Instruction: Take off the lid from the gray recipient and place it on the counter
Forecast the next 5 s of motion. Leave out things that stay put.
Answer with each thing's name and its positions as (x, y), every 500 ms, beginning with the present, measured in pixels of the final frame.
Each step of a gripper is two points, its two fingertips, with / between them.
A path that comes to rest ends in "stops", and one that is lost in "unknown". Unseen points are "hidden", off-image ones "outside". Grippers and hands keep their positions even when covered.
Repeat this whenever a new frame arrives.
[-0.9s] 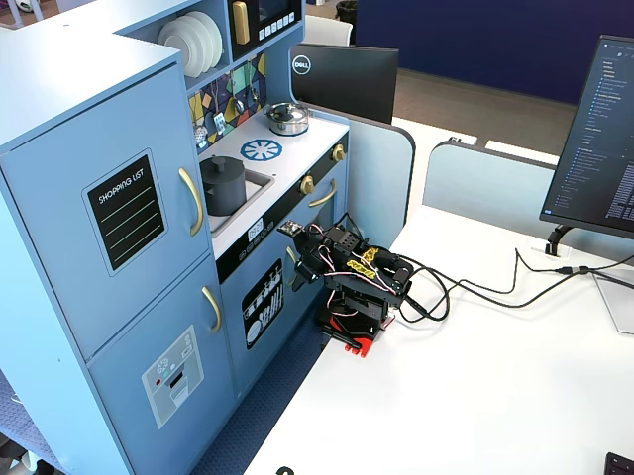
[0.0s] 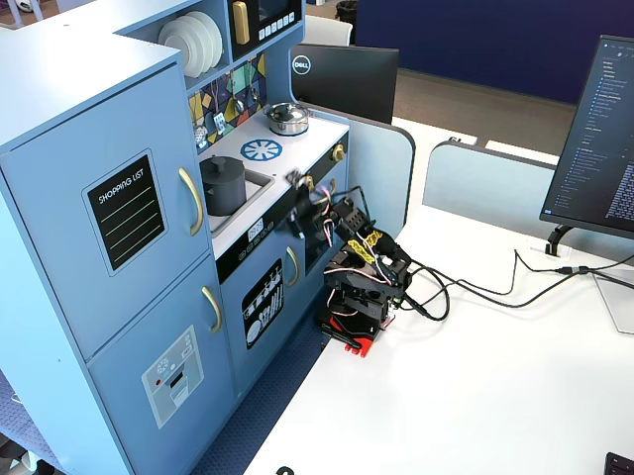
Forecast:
gray pot lid: (222, 169) (222, 169) (222, 169) (222, 169) (220, 160) (239, 141) (272, 141) (276, 154) (276, 159) stops
black robot gripper: (275, 232)/(274, 228) (247, 195)/(256, 186) (222, 172)/(237, 160) (209, 169)/(220, 159) (207, 159)/(213, 150) (230, 138)/(237, 131) (265, 137)/(272, 133) (267, 151)/(277, 146) (270, 172)/(281, 166) (277, 211)/(282, 206) (284, 247)/(284, 243)

